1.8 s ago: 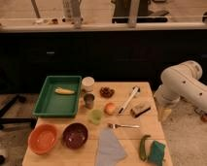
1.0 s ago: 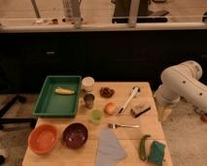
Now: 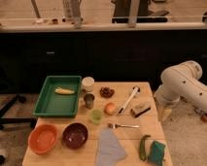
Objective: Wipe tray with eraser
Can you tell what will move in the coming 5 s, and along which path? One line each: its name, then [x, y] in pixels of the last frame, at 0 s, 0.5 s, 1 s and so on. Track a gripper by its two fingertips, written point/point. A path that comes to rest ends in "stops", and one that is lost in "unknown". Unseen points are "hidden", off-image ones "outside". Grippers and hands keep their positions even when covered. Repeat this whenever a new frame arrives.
robot's right gripper: [161, 121]/[155, 98] [161, 121]/[155, 98] [161, 121]/[155, 98] [161, 121]/[155, 97] [158, 119]/[152, 96] [154, 117]/[144, 96] [149, 115]/[138, 96] [150, 115]/[138, 96] [152, 111]/[139, 93] [154, 110]/[139, 94] [155, 111]/[141, 96]

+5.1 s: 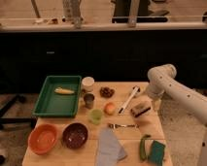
wooden eraser with black felt: [141, 110] [141, 110] [141, 110] [141, 110] [141, 110] [141, 110] [141, 108] [141, 106] [141, 105] [140, 103] [139, 103]
robot's right gripper: [155, 112]/[141, 97] [154, 114]/[140, 99] [150, 115]/[137, 100] [148, 115]/[134, 101] [147, 117]/[134, 103] [142, 113]/[137, 106] [140, 109]/[139, 108] [140, 105]/[139, 104] [140, 102]/[139, 101] stops

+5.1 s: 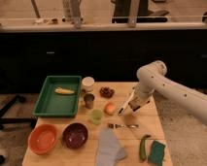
wooden eraser with black felt: [139, 103] [127, 104] [115, 106] [109, 106] [104, 107] [98, 107] [89, 106] [76, 105] [68, 103] [64, 104] [61, 104]
robot's right gripper: [138, 102]/[138, 101] [127, 103]/[126, 102] [115, 105]/[114, 104] [104, 105]/[103, 104] [97, 106]/[96, 105] [97, 106]/[96, 105] [90, 104]/[89, 104] [76, 102]/[75, 102] [66, 102]/[65, 102] [62, 105]/[61, 105] [60, 104]/[58, 104]

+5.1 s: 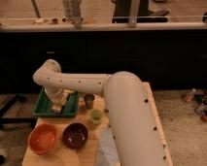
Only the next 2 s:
wooden eraser with black felt: [61, 104] [60, 101] [63, 100] [66, 102] [66, 103]
robot's right gripper: [59, 104]/[58, 104] [58, 102]/[57, 101] [61, 101]/[60, 101] [65, 104]/[63, 104] [63, 107]/[62, 106]

